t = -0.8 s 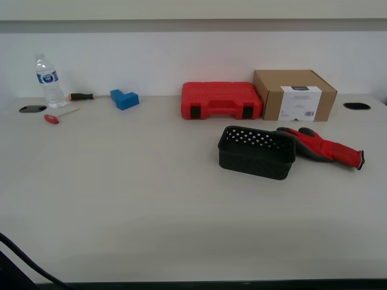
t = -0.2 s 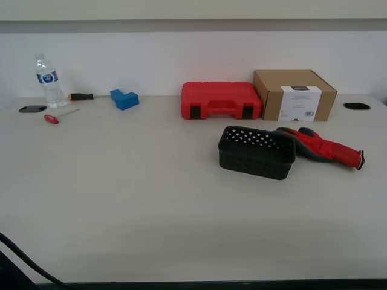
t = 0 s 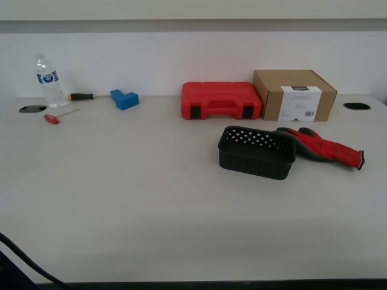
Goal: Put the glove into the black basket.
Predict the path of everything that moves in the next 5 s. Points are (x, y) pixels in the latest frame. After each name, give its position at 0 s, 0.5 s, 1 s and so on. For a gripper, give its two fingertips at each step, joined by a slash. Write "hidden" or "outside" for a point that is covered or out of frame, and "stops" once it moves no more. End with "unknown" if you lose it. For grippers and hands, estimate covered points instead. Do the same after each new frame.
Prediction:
red and black glove: (320, 147) (320, 147) (320, 147) (320, 147) (320, 147) (320, 147) (320, 147) (319, 148) (315, 133) (305, 94) (283, 106)
robot's right gripper: outside outside outside outside (344, 88)/(344, 88) (342, 127)/(342, 127) (326, 144)/(337, 144) (324, 149)/(330, 149) (331, 125)/(331, 125) (331, 58)/(331, 58) (276, 83)/(276, 83)

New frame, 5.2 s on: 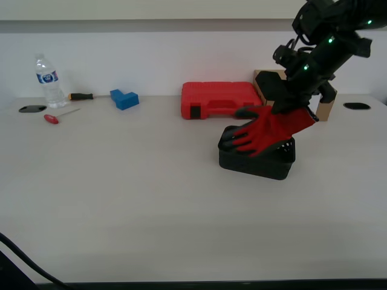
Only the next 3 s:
red and black glove: (269, 129) (267, 147) stops
robot's right gripper: (271, 112)/(271, 112) (259, 134)/(267, 134) (264, 86)/(274, 86) (302, 74)/(313, 75) stops

